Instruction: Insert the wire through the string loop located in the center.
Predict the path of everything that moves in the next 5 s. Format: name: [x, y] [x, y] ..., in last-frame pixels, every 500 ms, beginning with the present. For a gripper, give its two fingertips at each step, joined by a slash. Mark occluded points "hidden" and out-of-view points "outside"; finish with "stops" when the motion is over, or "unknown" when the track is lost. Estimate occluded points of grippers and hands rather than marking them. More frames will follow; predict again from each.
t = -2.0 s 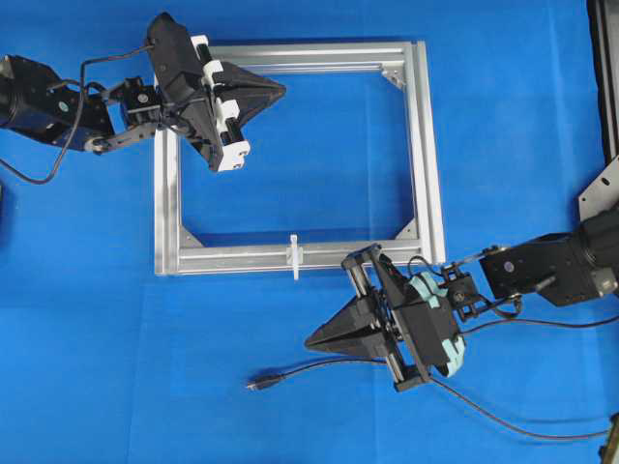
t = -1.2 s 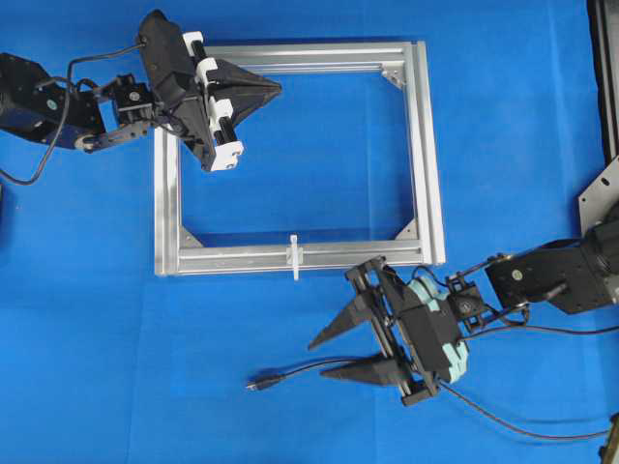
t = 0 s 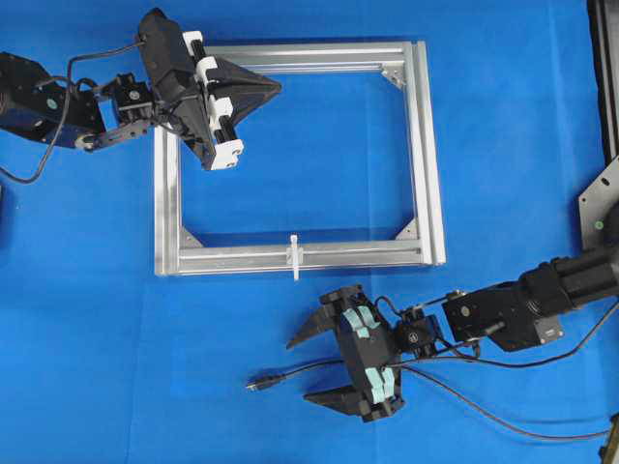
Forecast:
black wire with plug: [430, 379] [430, 379] [432, 376] [434, 373] [434, 370] [435, 370] [435, 369] [435, 369] [435, 369] [441, 366] [467, 349]
robot's right gripper: [304, 407]/[288, 346] [297, 381]/[294, 369] [296, 376]/[295, 374] [300, 379]/[299, 377] [307, 378]/[307, 376] [309, 377]/[308, 375] [309, 377]/[309, 375] [309, 377]/[309, 375] [309, 377]/[309, 375] [313, 375]/[313, 373] [375, 348]/[374, 346]

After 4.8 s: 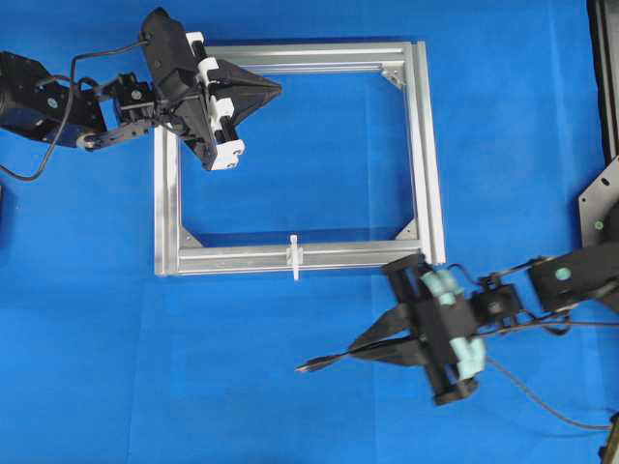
black wire with plug: [461, 352] [476, 343] [472, 314] [469, 284] [467, 272] [467, 272] [467, 272] [467, 272] [461, 273] [445, 280] [433, 287]
robot's right gripper: [353, 357]/[353, 355] [378, 345]/[377, 343] [356, 268]/[356, 267] [356, 247]/[356, 245] [355, 247]/[355, 245] [355, 247]/[355, 245] [355, 248]/[355, 246] [355, 248]/[355, 246] [351, 250]/[351, 248] [319, 254]/[319, 252] [294, 255]/[294, 253]

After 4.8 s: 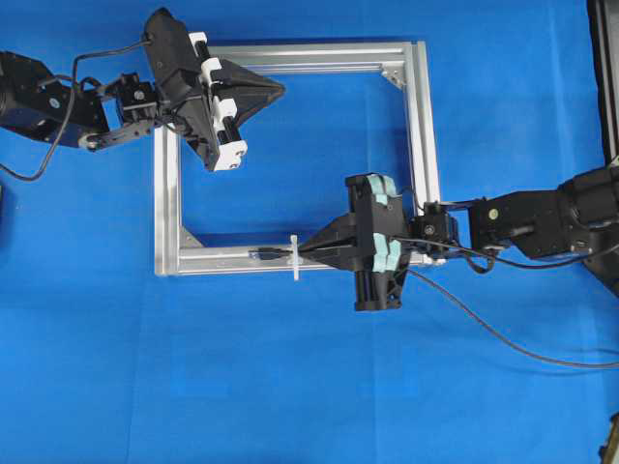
robot's left gripper: [279, 95]/[281, 99] [279, 95]/[281, 99] [280, 129]/[281, 134] [265, 235]/[265, 239] [260, 243]/[259, 259] [266, 221]/[262, 286] [266, 230]/[264, 291] [266, 230]/[264, 291] [267, 229]/[265, 291] [267, 230]/[265, 291] [265, 241]/[264, 286]

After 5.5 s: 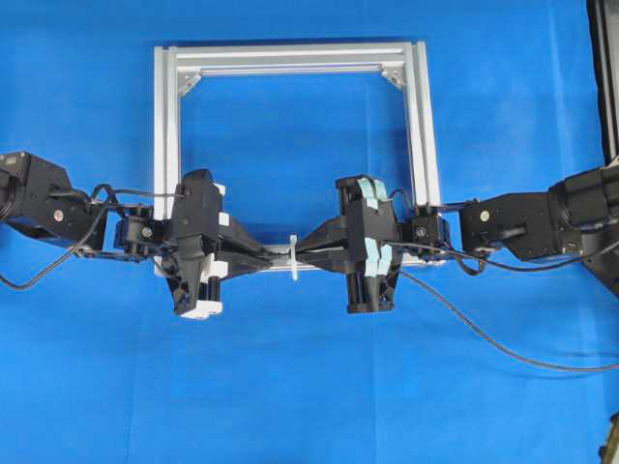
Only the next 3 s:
black wire with plug: [428, 289] [428, 289] [428, 289] [390, 302] [368, 313] [368, 313] [374, 315]
robot's left gripper: [264, 260]/[264, 267] [264, 260]/[264, 267] [264, 260]/[263, 267] [193, 249]/[192, 257] [142, 244]/[141, 252] [140, 244]/[139, 252] [141, 219]/[133, 276]
robot's right gripper: [292, 256]/[292, 255] [294, 265]/[294, 246] [299, 293]/[297, 231] [314, 288]/[312, 225] stops

